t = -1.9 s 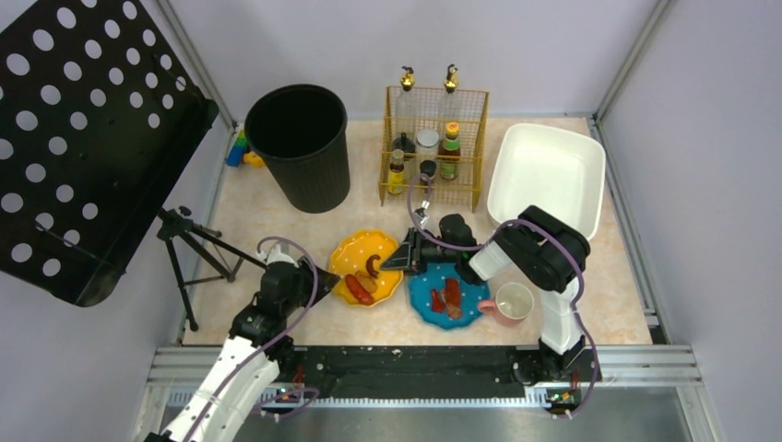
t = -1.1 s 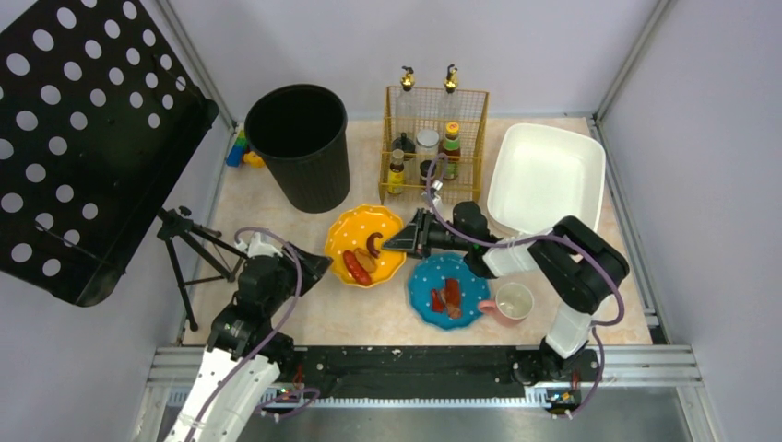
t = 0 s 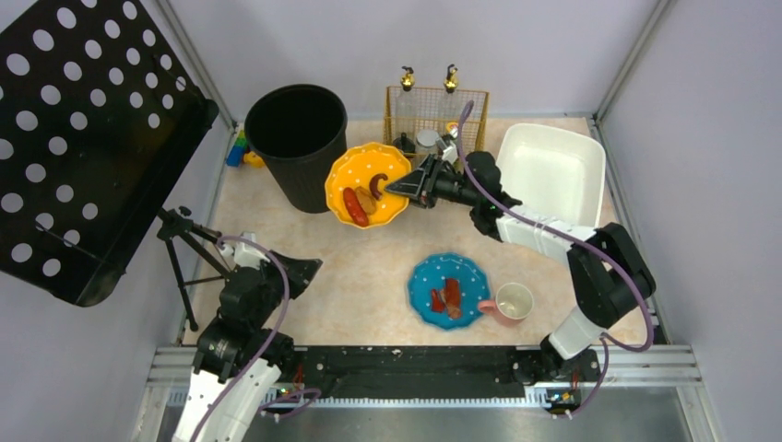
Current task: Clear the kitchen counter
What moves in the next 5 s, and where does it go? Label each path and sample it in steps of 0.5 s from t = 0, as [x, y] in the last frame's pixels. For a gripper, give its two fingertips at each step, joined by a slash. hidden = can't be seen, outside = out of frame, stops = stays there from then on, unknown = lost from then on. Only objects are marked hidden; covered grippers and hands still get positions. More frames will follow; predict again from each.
yellow dotted plate: [369, 186] [363, 152] [351, 117] [340, 86] [329, 88] [320, 95] [313, 100] [298, 113] [290, 123] [297, 112] [323, 76]
red sausage: [354, 206] [348, 175] [334, 137] [320, 103] [310, 106] [300, 116] [298, 122] hidden hidden hidden hidden
golden fried nugget: [365, 200] [360, 168] [346, 131] [332, 99] [321, 102] [311, 112] [309, 117] hidden hidden hidden hidden
curved dark brown food piece: [376, 186] [373, 152] [359, 118] [346, 88] [335, 90] [325, 97] [320, 100] hidden hidden hidden hidden
robot's left gripper: [318, 260]/[318, 260] [315, 266]/[324, 258] [315, 268]/[327, 257] [318, 271]/[330, 260] stops
robot's right gripper: [386, 187]/[388, 190] [383, 156]/[385, 160] [367, 112]/[369, 117] [352, 92]/[355, 98] [341, 91]/[344, 96] [329, 102]/[334, 105] [324, 106]/[330, 106] [310, 118]/[316, 115] [297, 117]/[302, 113] [305, 100]/[312, 97] [332, 70]/[339, 70]

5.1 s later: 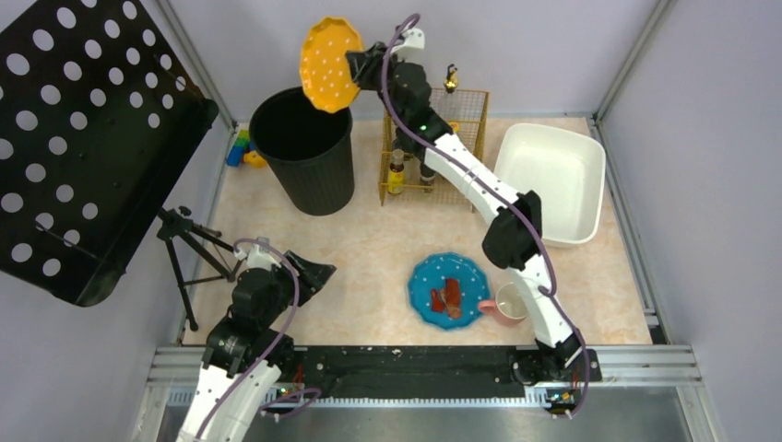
yellow dotted plate: [332, 65] [364, 30] [513, 45] [562, 109] [562, 158] [554, 165] [547, 173] [544, 169] [543, 163] [540, 166] [539, 168]
robot's left gripper: [319, 278]/[333, 267] [320, 278]/[333, 268] [318, 278]/[334, 265] [323, 278]/[339, 268] [328, 281]/[343, 272] [330, 283]/[346, 274] stops
robot's right gripper: [346, 53]/[353, 54] [395, 1]/[402, 3] [559, 21]/[566, 24] [600, 97]/[606, 102] [587, 153]/[590, 159] [575, 164]/[577, 170] [569, 171]/[571, 177] [565, 174]/[567, 180] [562, 169]/[564, 176] [556, 172]/[562, 187] [550, 166]/[567, 193]

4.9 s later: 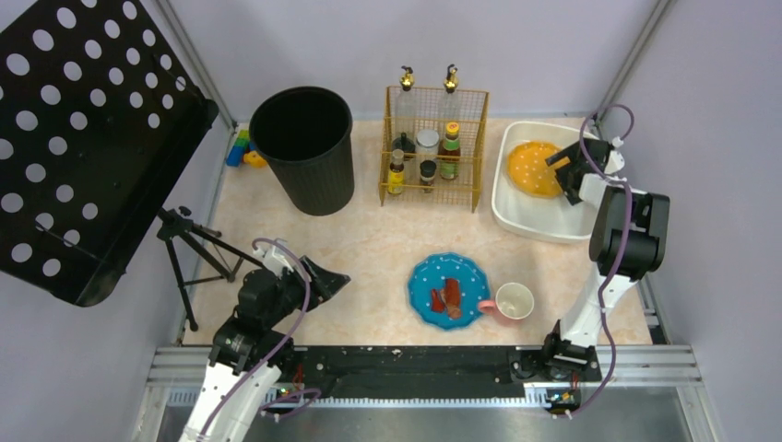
blue dotted plate: [448, 291] [448, 291] [448, 291] [448, 291] [448, 291] [448, 291] [448, 291] [449, 293] [443, 292] [425, 279] [415, 272]
long brown meat piece: [452, 298] [452, 298] [452, 298] [452, 298] [452, 298] [452, 298] [452, 298] [452, 300] [445, 300] [428, 287] [419, 279]
small red meat piece: [437, 300] [437, 300] [437, 300] [437, 300] [437, 300] [437, 300] [437, 300] [437, 302] [429, 300] [411, 288] [403, 283]
robot's left gripper: [332, 286]/[347, 277] [333, 287]/[349, 279] [339, 293]/[358, 284] [352, 294]/[372, 286] [371, 306]/[392, 301] [388, 300]/[407, 297] [401, 299]/[416, 296] [413, 295]/[417, 294] [412, 291]/[414, 291] [383, 276]/[385, 275] [380, 276]/[382, 275]
robot's right gripper: [551, 165]/[567, 192] [545, 158]/[566, 183] [493, 163]/[522, 174] [473, 221]/[497, 224] [470, 248]/[491, 249] [473, 253]/[488, 254] [471, 258]/[485, 259] [470, 257]/[484, 258] [470, 259]/[485, 260] [464, 257]/[480, 258] [451, 253]/[468, 255]

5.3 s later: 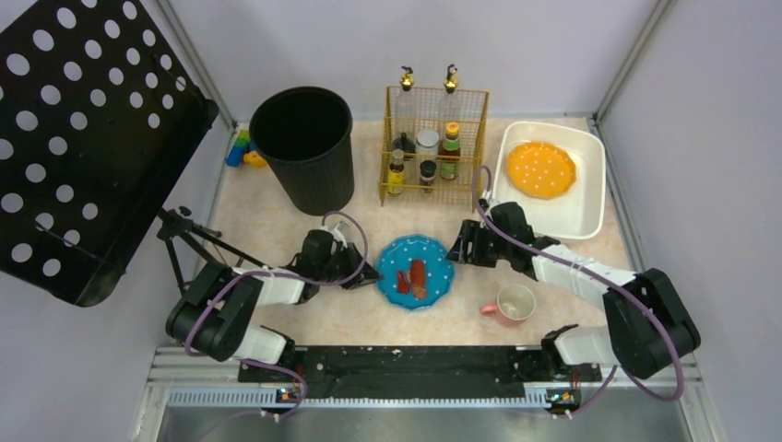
blue dotted plate: [414, 271] [412, 271] [411, 271] [411, 272] [409, 277] [407, 269] [406, 266] [406, 265] [405, 257] [400, 227] [386, 180]
long brown meat piece: [418, 278] [416, 278] [414, 278] [413, 279] [412, 283] [409, 276] [409, 274] [410, 272] [409, 264] [402, 235] [389, 189]
small red meat piece: [402, 282] [400, 283] [399, 283] [398, 283] [397, 288] [394, 280] [393, 277] [393, 276] [392, 268] [385, 239] [369, 191]
robot's left gripper: [380, 276]/[381, 275] [378, 277]/[380, 276] [378, 277]/[380, 276] [377, 277]/[378, 276] [375, 282]/[377, 281] [369, 274]/[372, 272] [364, 273]/[371, 270] [359, 269]/[369, 264] [352, 255]/[363, 250] [338, 253]/[344, 251] [338, 260]/[339, 259]
robot's right gripper: [447, 257]/[464, 259] [436, 261]/[449, 264] [427, 262]/[435, 264] [428, 261]/[431, 262] [428, 265]/[432, 266] [426, 257]/[428, 259] [425, 253]/[428, 255] [424, 251]/[427, 253] [426, 247]/[429, 250] [423, 216]/[425, 218] [409, 167]/[411, 170]

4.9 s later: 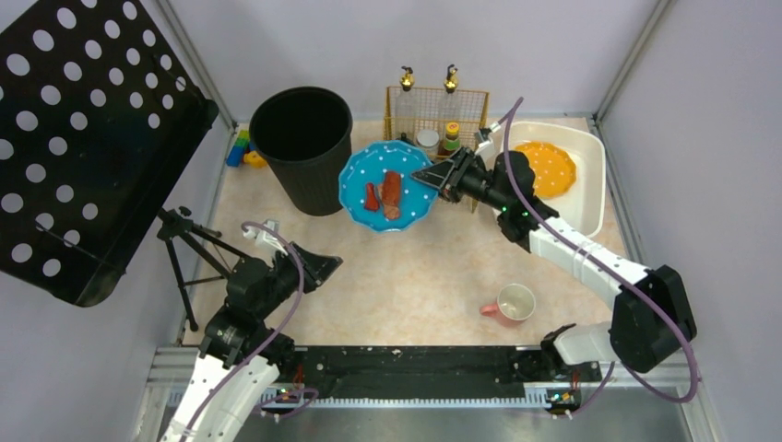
blue dotted plate: [389, 186] [367, 136] [342, 111] [322, 99] [313, 102] [301, 112] [303, 116] [300, 120] [297, 120] [335, 103] [431, 74]
long brown meat piece: [391, 194] [370, 145] [345, 119] [325, 108] [317, 111] [304, 128] [307, 137] [310, 143] hidden hidden hidden
small red meat piece: [371, 197] [350, 146] [325, 120] [306, 108] [299, 112] [289, 132] [296, 140] [301, 144] hidden hidden hidden
robot's right gripper: [412, 174]/[414, 177] [392, 123]/[394, 127] [371, 98]/[373, 103] [342, 95]/[344, 99] [338, 93]/[341, 96] [322, 100]/[326, 100] [319, 101]/[325, 100] [311, 105]/[317, 102] [304, 108]/[310, 104] [313, 89]/[320, 85] [352, 45]/[361, 42]

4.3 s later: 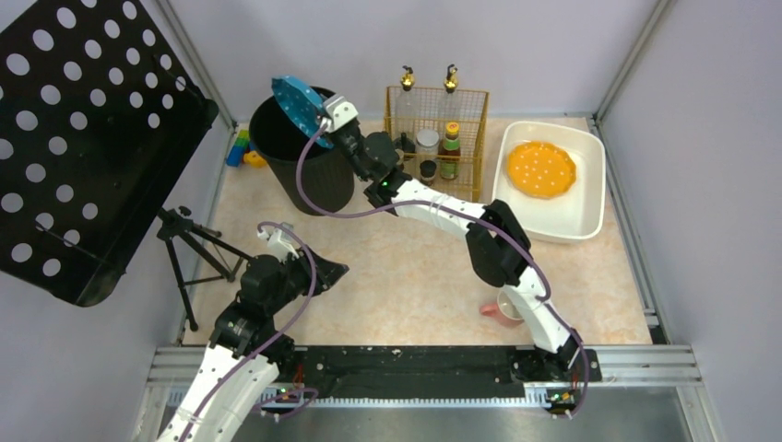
blue dotted plate: [303, 112] [399, 83] [495, 55] [580, 49] [582, 95] [585, 142] [572, 157] [554, 163] [544, 165] stops
robot's right gripper: [311, 100]/[317, 96] [330, 54]/[338, 51] [428, 37]/[437, 35] [624, 43]/[634, 47] [624, 90]/[631, 95] [623, 148]/[626, 153] [596, 160]/[598, 165] [577, 162]/[579, 167] [568, 167]/[569, 171] [562, 169]/[565, 179] [558, 165]/[565, 180]

